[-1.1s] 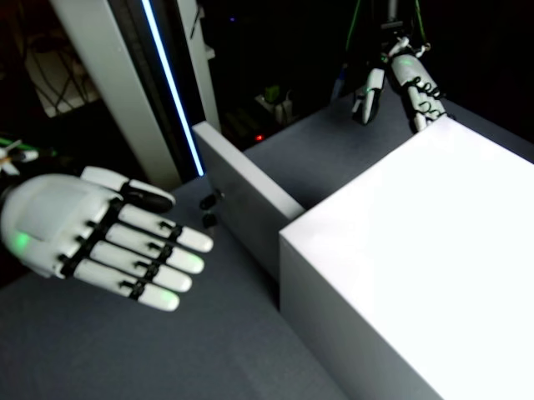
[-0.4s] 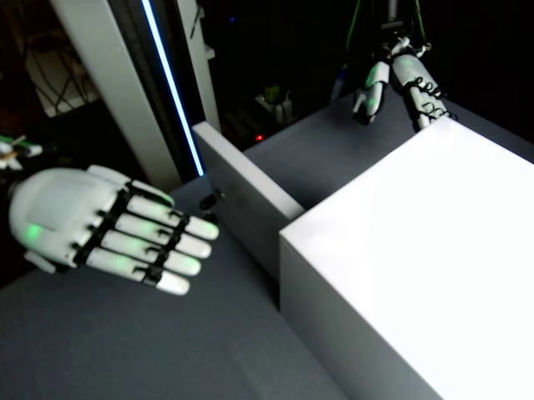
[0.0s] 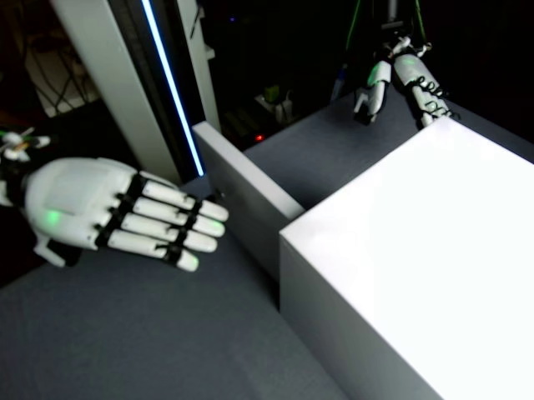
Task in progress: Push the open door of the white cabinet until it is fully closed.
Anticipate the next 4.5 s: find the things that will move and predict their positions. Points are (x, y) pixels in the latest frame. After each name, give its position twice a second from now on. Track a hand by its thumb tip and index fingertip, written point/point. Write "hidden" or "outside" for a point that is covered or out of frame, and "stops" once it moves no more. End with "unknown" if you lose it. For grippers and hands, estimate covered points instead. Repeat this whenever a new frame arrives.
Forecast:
white cabinet door: (249, 206) (262, 199) (286, 189) (305, 185) (317, 184) (338, 188) hidden hidden hidden hidden
left robot hand: (183, 197)/(226, 215) (202, 186)/(243, 196) (225, 175)/(266, 179) (250, 167)/(288, 165) (273, 160)/(305, 154) (300, 161)/(327, 155) (310, 162)/(343, 160) (306, 163)/(347, 166) (261, 163)/(305, 175) (216, 163)/(263, 185)
right robot hand: (366, 122)/(430, 131) (367, 122)/(433, 129) (367, 121)/(437, 127) (368, 120)/(440, 125) (368, 120)/(442, 125) (369, 119)/(446, 125) (368, 119)/(446, 125) (368, 120)/(447, 123) (369, 118)/(455, 119) (370, 116)/(463, 114)

